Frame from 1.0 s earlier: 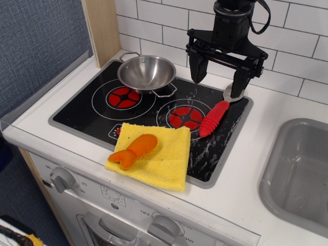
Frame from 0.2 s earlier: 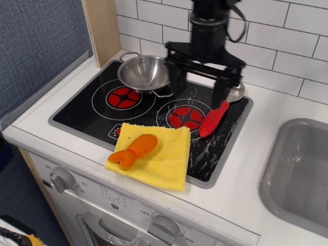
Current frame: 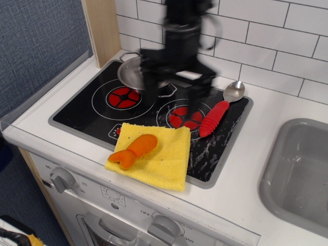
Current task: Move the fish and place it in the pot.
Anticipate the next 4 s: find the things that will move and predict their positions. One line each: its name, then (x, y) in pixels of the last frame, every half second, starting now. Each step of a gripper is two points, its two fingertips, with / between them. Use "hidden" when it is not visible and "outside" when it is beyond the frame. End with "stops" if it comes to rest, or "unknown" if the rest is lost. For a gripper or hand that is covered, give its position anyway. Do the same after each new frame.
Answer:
orange toy fish: (135, 151) (135, 151) (135, 151) (135, 151) (138, 135) (143, 97) (149, 60) (150, 70) (150, 80)
black robot gripper: (150, 103)/(190, 117) (121, 137)/(156, 153) (116, 151)/(151, 168) (122, 153)/(146, 166) (128, 136)/(147, 146) (135, 99)/(153, 107) (141, 62)/(159, 68) (137, 62)/(161, 69) (132, 62)/(163, 70)

